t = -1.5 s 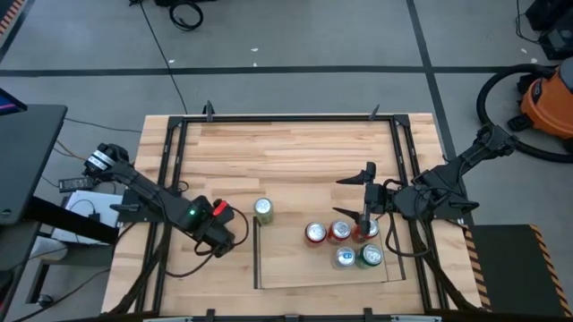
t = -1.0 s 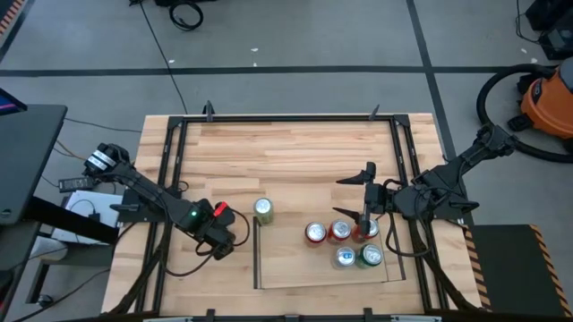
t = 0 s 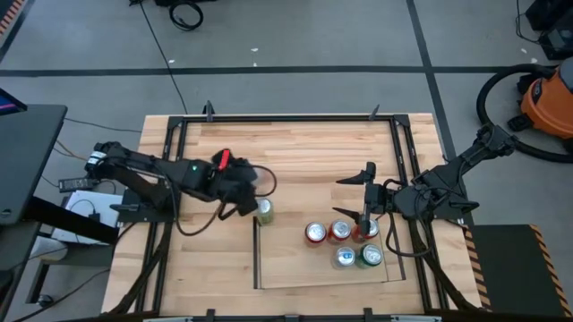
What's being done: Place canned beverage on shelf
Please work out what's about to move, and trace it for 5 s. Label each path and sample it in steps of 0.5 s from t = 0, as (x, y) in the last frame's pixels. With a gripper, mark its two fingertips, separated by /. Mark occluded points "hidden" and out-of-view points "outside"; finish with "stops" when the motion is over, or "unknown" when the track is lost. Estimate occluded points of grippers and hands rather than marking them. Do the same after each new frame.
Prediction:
silver and orange can: (256, 181) (272, 211) (287, 241) (292, 259) (294, 266) (296, 265) (297, 265) (298, 265) (301, 264) (304, 264) (306, 264)
robot's left gripper: (245, 168)/(255, 186) (279, 196)/(279, 217) (284, 227)/(282, 247) (293, 243)/(289, 264) (295, 258)/(288, 278) (299, 251)/(292, 272) (300, 247)/(294, 268) (302, 249)/(295, 271) (300, 250)/(294, 272) (299, 248)/(292, 273) (298, 246)/(291, 272)

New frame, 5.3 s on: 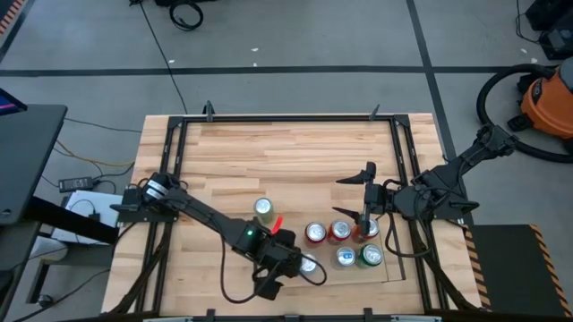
silver and orange can: (306, 265) (308, 266) (312, 265) (315, 263) stops
robot's left gripper: (291, 259)/(283, 284) (298, 268)/(290, 291) (300, 270)/(291, 293) (304, 270)/(295, 293) (307, 270)/(298, 293) (305, 267)/(296, 290) (295, 234)/(290, 257) (282, 198)/(282, 221) (271, 186)/(277, 205) (265, 194)/(271, 213) (260, 197)/(267, 215)

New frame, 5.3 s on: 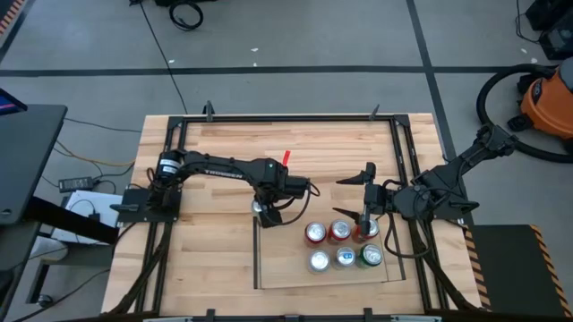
light green can: (262, 211) (270, 215) (277, 218) (283, 226) (284, 251) hidden hidden hidden hidden hidden hidden
robot's left gripper: (263, 197)/(267, 214) (269, 194)/(270, 211) (280, 189)/(280, 207) (283, 211)/(277, 230) (290, 241)/(278, 258) (292, 251)/(279, 267) (291, 255)/(276, 270) (291, 255)/(275, 271) (291, 256)/(275, 270) (293, 256)/(278, 271) (286, 252)/(272, 268)

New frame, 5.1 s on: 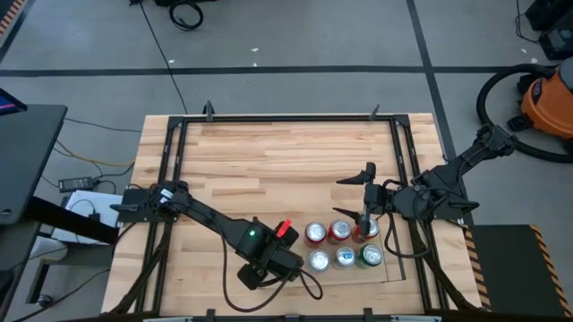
robot's left gripper: (283, 250)/(270, 266) (284, 251)/(270, 266) (288, 250)/(274, 268) (292, 251)/(276, 271) (289, 246)/(274, 265) (293, 241)/(275, 258) (291, 246)/(273, 262) (292, 249)/(273, 265) (294, 255)/(275, 272) (294, 257)/(276, 274) (298, 261)/(280, 279)

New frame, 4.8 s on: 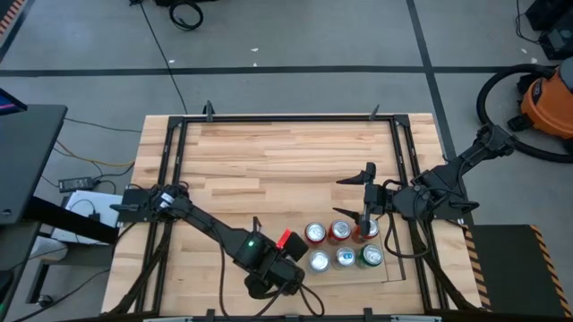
robot's left gripper: (296, 258)/(279, 276) (294, 243)/(282, 266) (277, 212)/(273, 231) (287, 215)/(283, 230) (286, 204)/(283, 218) (261, 174)/(262, 187) (238, 173)/(240, 184) (230, 179)/(231, 189) (229, 182)/(231, 192) (229, 177)/(229, 186) (229, 177)/(229, 186)
robot's right gripper: (332, 208)/(336, 182) (333, 208)/(336, 183) (339, 207)/(342, 182) (354, 193)/(356, 171) (362, 193)/(360, 171) (362, 191)/(361, 170) (359, 189)/(358, 170) (357, 181)/(359, 163) (356, 175)/(361, 158) stops

